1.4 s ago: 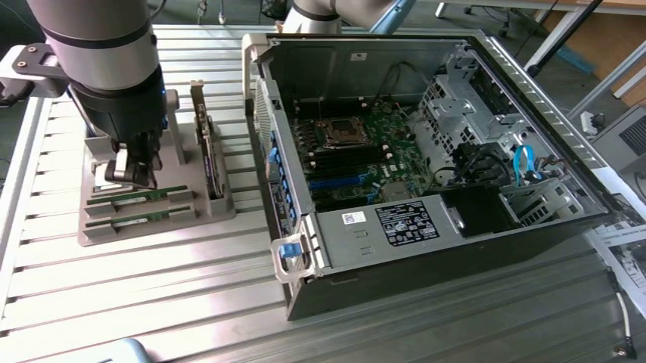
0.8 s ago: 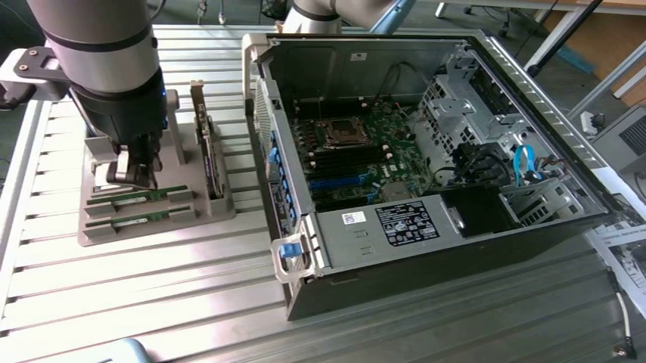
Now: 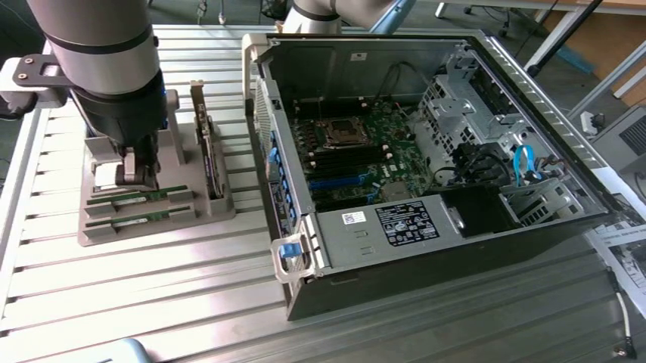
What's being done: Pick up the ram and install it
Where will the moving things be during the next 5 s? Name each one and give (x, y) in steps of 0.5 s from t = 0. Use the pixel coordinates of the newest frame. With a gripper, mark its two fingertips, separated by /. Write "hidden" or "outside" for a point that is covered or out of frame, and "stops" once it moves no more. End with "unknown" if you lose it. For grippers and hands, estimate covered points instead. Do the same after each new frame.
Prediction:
gripper: (144, 196)/(137, 211) (143, 197)/(137, 211) (141, 198)/(136, 213) (140, 200)/(134, 215) (139, 202)/(134, 217) (139, 204)/(134, 219) (139, 207)/(134, 222) (139, 208)/(134, 223) (139, 211)/(134, 226) stops

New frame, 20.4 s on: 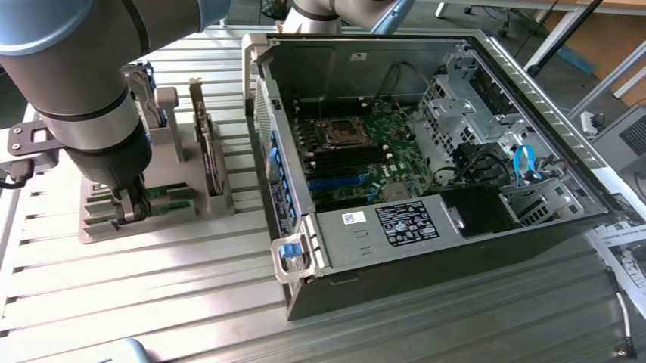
green RAM stick: (137, 214) (137, 213) (136, 212) (136, 211) (135, 210) (134, 208) (133, 207) (132, 205) stops
gripper: (132, 229)/(131, 231) (132, 228)/(132, 230) (132, 227)/(132, 230) (132, 227)/(132, 229) (131, 226)/(131, 228) (131, 224)/(130, 227) (130, 223)/(129, 225) (129, 221)/(128, 224) (128, 220)/(128, 222) stops

